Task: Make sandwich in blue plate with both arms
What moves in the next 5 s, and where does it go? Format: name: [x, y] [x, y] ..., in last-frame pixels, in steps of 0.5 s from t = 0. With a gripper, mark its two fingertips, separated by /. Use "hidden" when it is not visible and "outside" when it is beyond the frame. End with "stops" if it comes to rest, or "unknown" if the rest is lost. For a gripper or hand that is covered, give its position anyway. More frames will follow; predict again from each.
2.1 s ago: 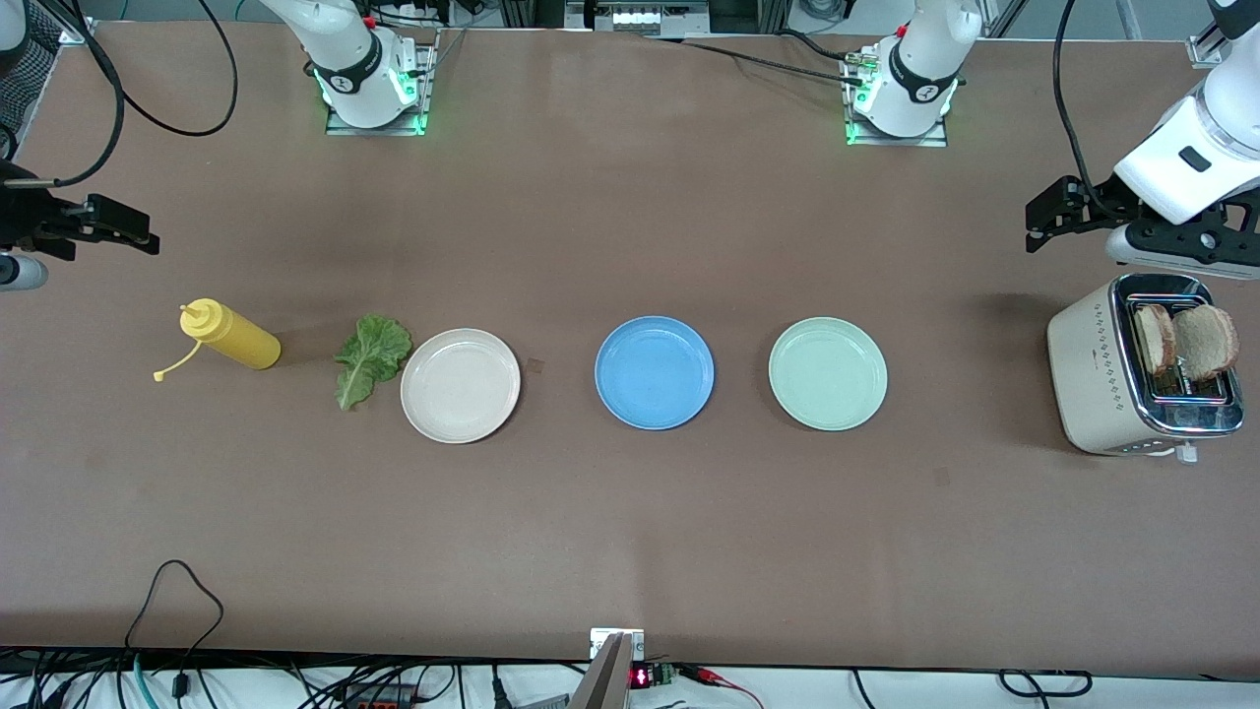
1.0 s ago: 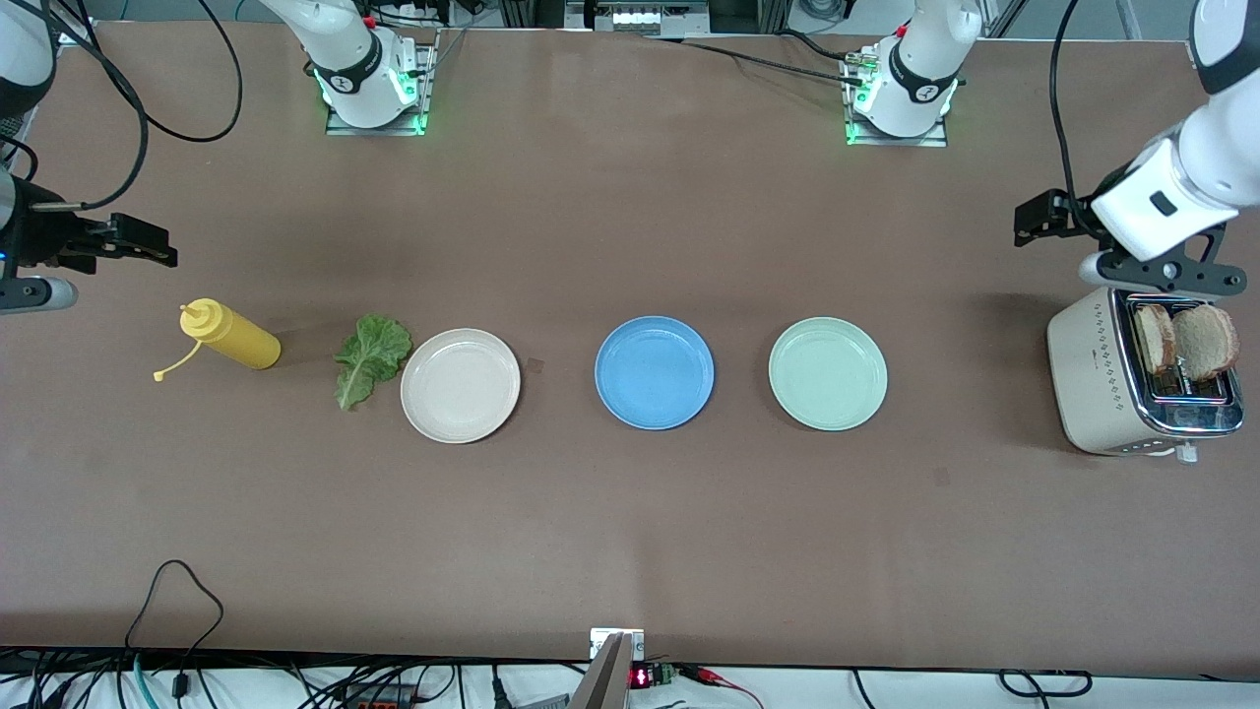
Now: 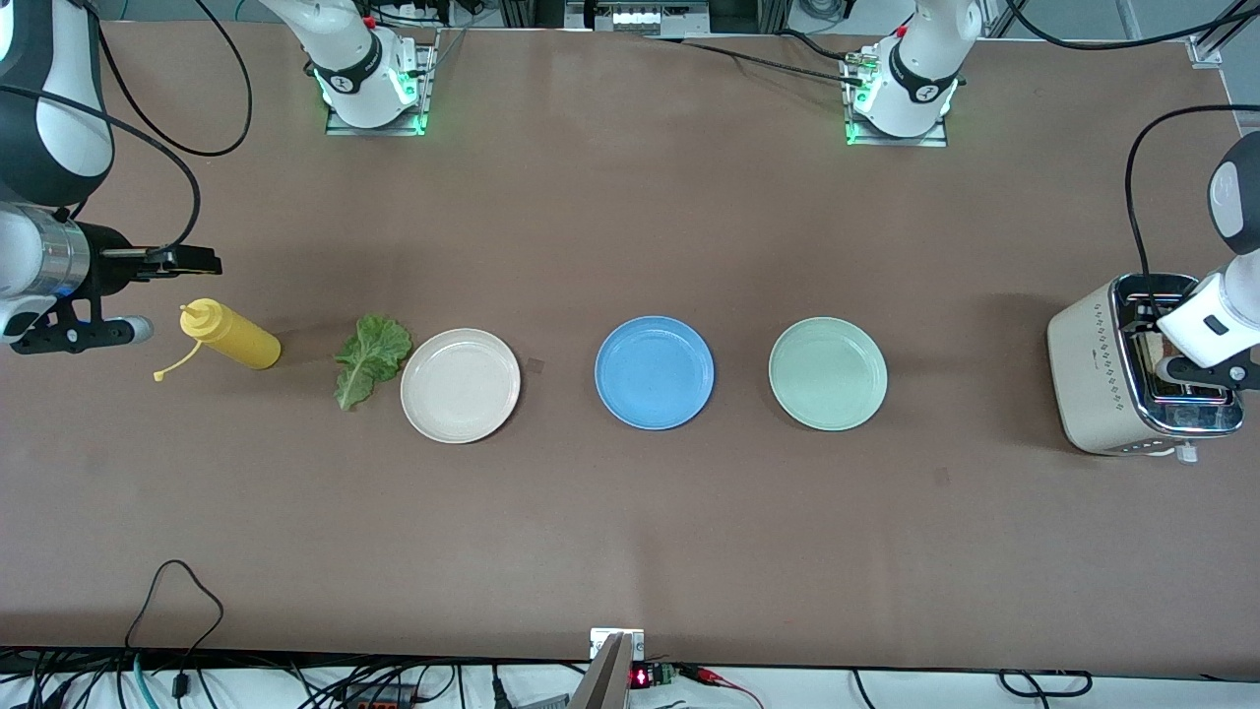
slice of bread: [1152, 341] [1152, 341] [1153, 341] [1167, 336] [1034, 271] [855, 249] [702, 285] [658, 337] [655, 358] [654, 364] [659, 375]
robot's left gripper: [1131, 332]/[1197, 339] [1146, 337]/[1189, 343] [1157, 332]/[1169, 334] [1172, 303]/[1178, 304] [1066, 250]/[1071, 251] [883, 241]/[886, 242] [723, 283]/[726, 284] [678, 337]/[679, 339] [679, 352]/[680, 354] [673, 354]/[675, 357] [699, 355]/[715, 381]
robot's right gripper: [148, 274]/[215, 267] [149, 271]/[215, 265] [149, 271]/[215, 264] [149, 271]/[215, 264] [149, 272]/[215, 265] [190, 312]/[253, 305] [274, 342]/[330, 342] [311, 351]/[362, 357] [319, 363]/[367, 370] [319, 370]/[368, 378] [335, 381]/[363, 386]

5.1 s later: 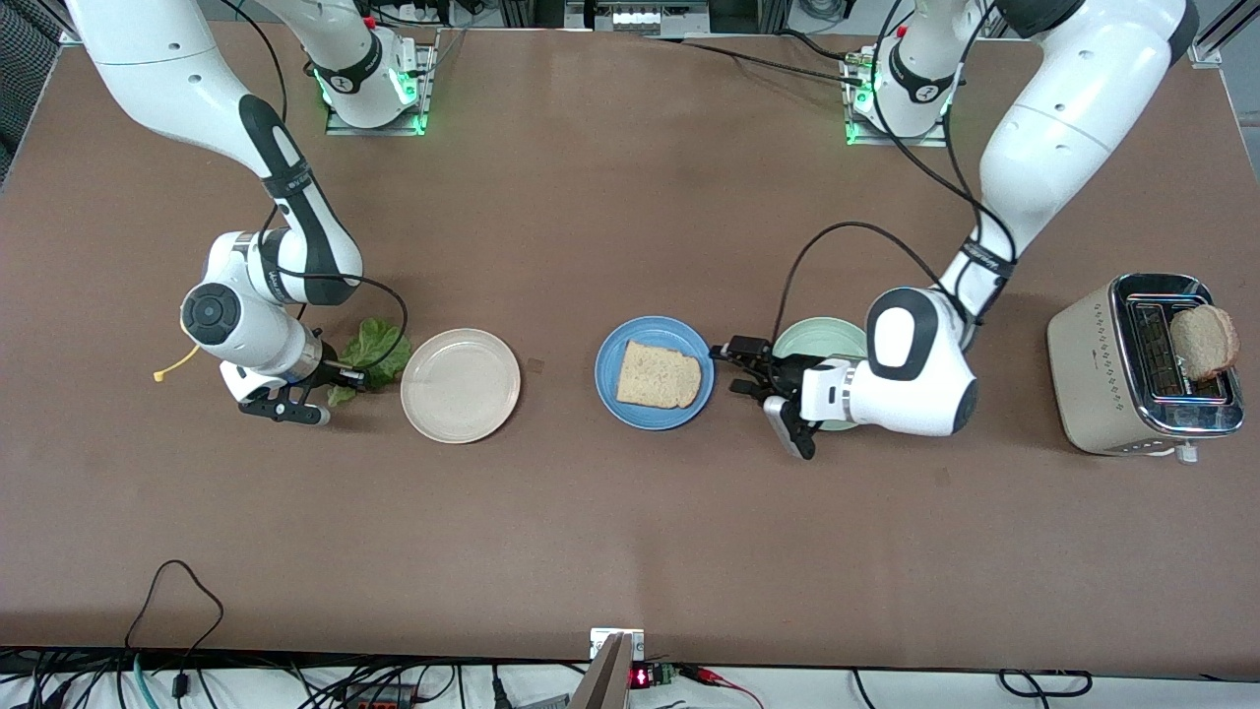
green lettuce leaf: [370, 356] [374, 352] [398, 328] [544, 338] [630, 357] [649, 370] [648, 380] stops
robot's left gripper: [709, 354]/[728, 384] [789, 336]/[826, 373] [867, 330]/[919, 366] [969, 315]/[1038, 346] [995, 335]/[1071, 345] [993, 343]/[1070, 353] [993, 343]/[1070, 353] [1005, 344]/[1083, 352] stops
robot's right gripper: [337, 383]/[360, 387] [346, 382]/[348, 383] [368, 362]/[371, 362] [515, 359]/[517, 361] [594, 372]/[595, 374] [619, 370]/[623, 378] [578, 368]/[603, 406] [431, 354]/[472, 388] [219, 307]/[281, 316] [105, 289]/[173, 290] [77, 284]/[149, 282]

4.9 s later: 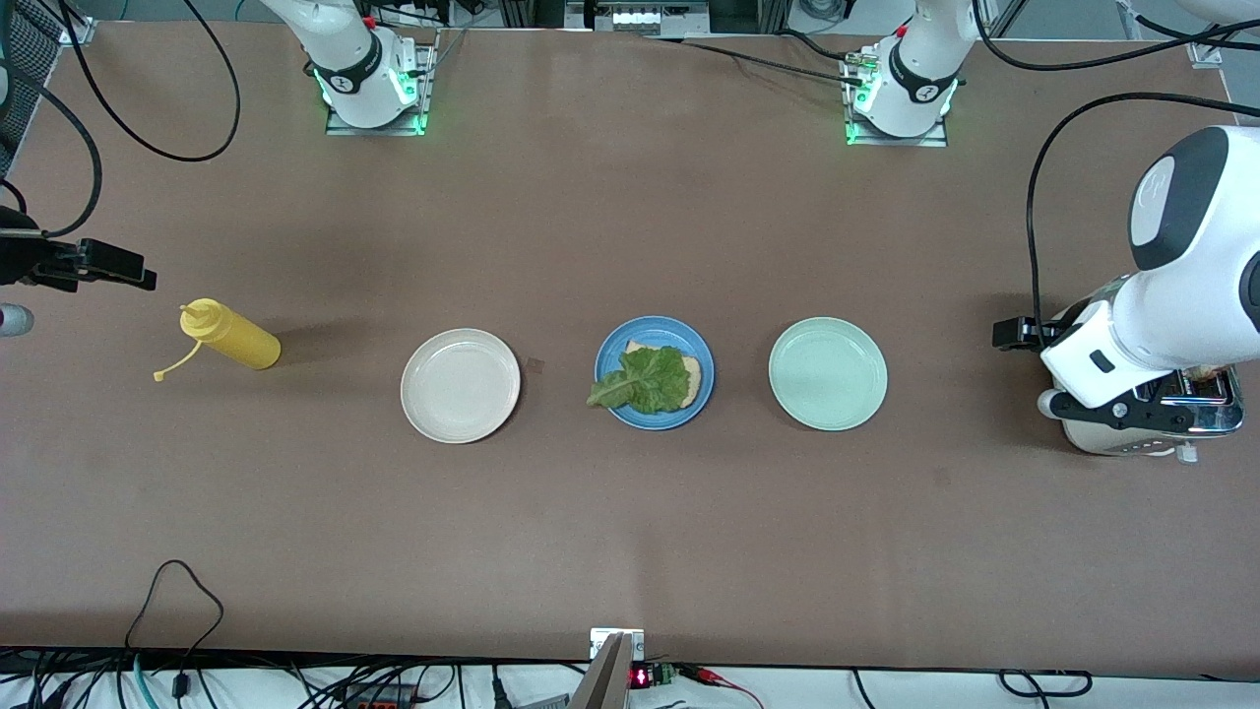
robot's right gripper: [79, 285]/[150, 283] [65, 276]/[140, 274] [63, 264]/[137, 263] [66, 264]/[140, 263] [72, 265]/[146, 263] [73, 266]/[142, 258] [49, 268]/[103, 232] [97, 290]/[129, 241] [158, 321]/[182, 272] [197, 338]/[218, 290] [196, 355]/[219, 308]

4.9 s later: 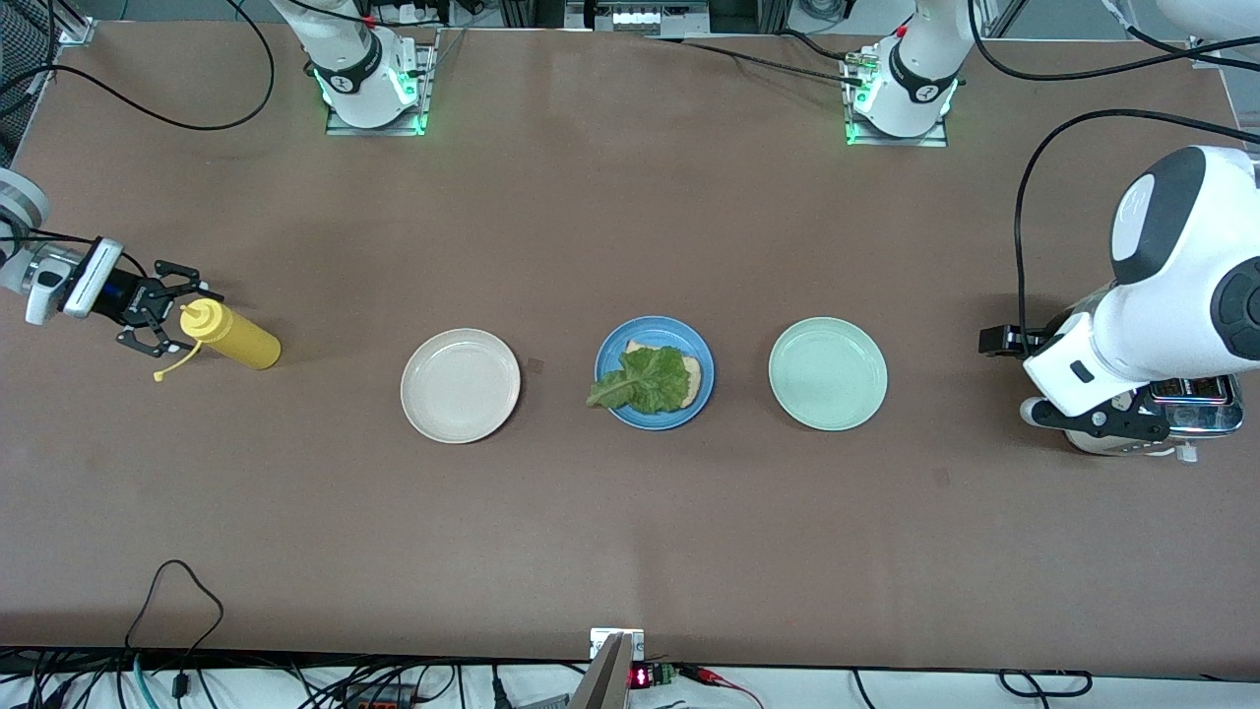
yellow squeeze bottle: [230, 335] [230, 335] [231, 336] [232, 337] [234, 356] [253, 354] [353, 342] [426, 330] [489, 322] [517, 326] [545, 331]
robot's left gripper: [990, 349]/[1065, 359] [989, 351]/[1064, 360] [993, 344]/[1067, 353] [986, 342]/[1060, 352] [987, 342]/[1062, 352] [988, 342]/[1063, 352] [989, 343]/[1063, 352] [993, 343]/[1067, 352] [1053, 348]/[1128, 351] [1172, 341]/[1252, 344] [1205, 348]/outside
robot's right gripper: [202, 348]/[223, 301] [213, 362]/[234, 314] [229, 366]/[249, 318] [249, 362]/[261, 329] [251, 382]/[262, 350] [271, 383]/[279, 347] [342, 370]/[353, 334] [414, 345]/[428, 311] [477, 350]/[489, 318] [530, 350]/[539, 320] [538, 349]/[545, 320]

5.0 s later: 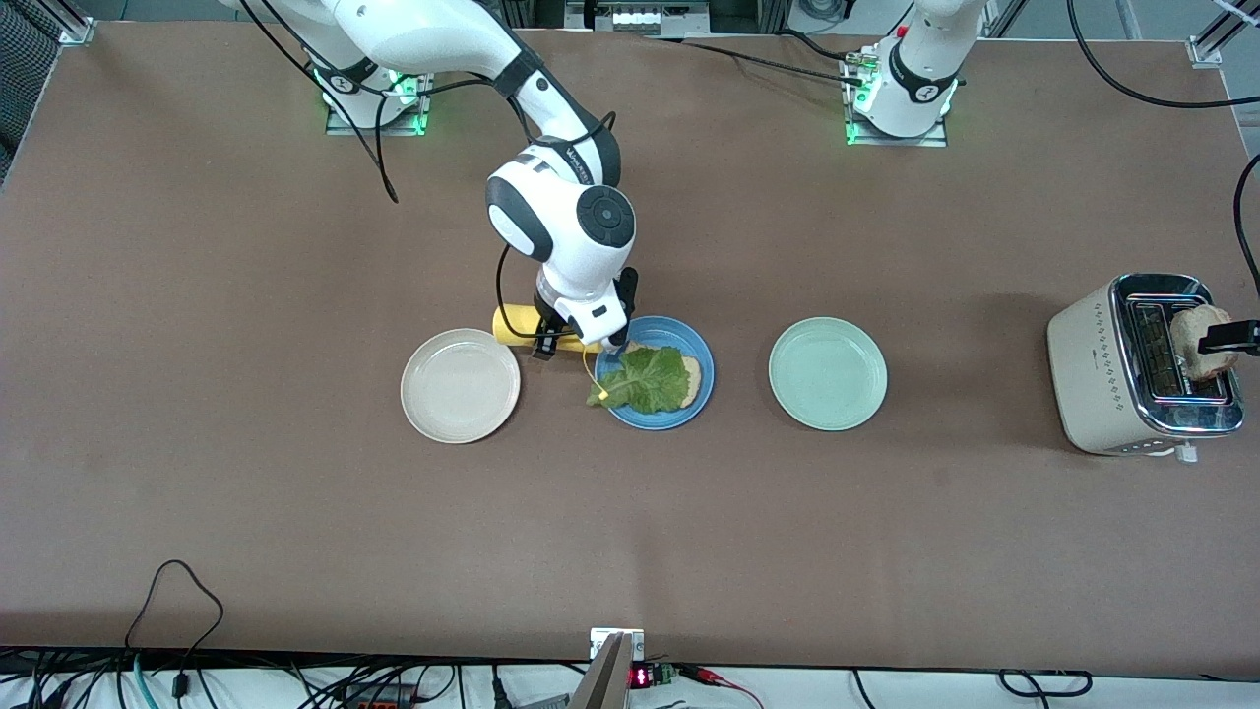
slice of bread: [1197, 343] [1197, 343] [1198, 340] [1205, 327] [1083, 309] [961, 292] [858, 300] [766, 324] [675, 348] [642, 358] [645, 360]
yellow squeeze bottle: [545, 331] [510, 348] [391, 371] [240, 347] [231, 340] [222, 333] [221, 333] [224, 337] stops
robot's left gripper: [1205, 348]/outside [1187, 344]/[1249, 353] [1194, 337]/[1212, 339] [1218, 316]/[1228, 316] [1216, 284]/[1227, 286] [1020, 272]/[1026, 275] [807, 279]/[812, 283] [684, 318]/[687, 320] [666, 351]/[668, 353] [662, 353]/[670, 361] [692, 348]/[717, 381]
robot's right gripper: [538, 349]/[545, 320] [497, 371]/[510, 341] [362, 390]/[374, 354] [230, 375]/[234, 338] [199, 360]/[201, 327] [239, 352]/[244, 323] [244, 357]/[249, 329] [229, 368]/[240, 320] [150, 361]/[168, 312] outside/[9, 259] outside

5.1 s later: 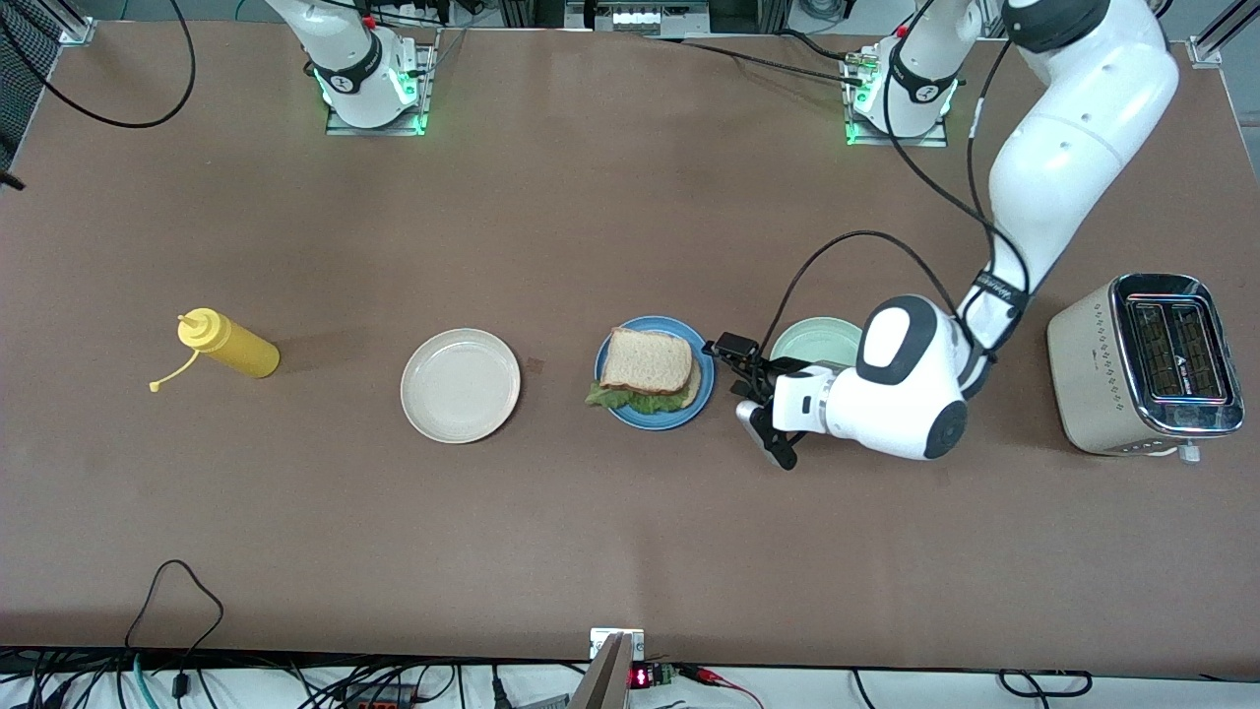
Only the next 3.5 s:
robot's left gripper: [702, 348]/[728, 384] [810, 297]/[843, 345] [933, 254]/[997, 286] [1021, 262]/[1103, 283] [1015, 256]/[1095, 275] stops
robot's right gripper: outside/[17, 192] [115, 250]/[187, 219] [112, 268]/[185, 243] [132, 289]/[202, 264] [133, 285]/[205, 261] [137, 272]/[212, 256] [125, 280]/[200, 265] [127, 277]/[202, 267]

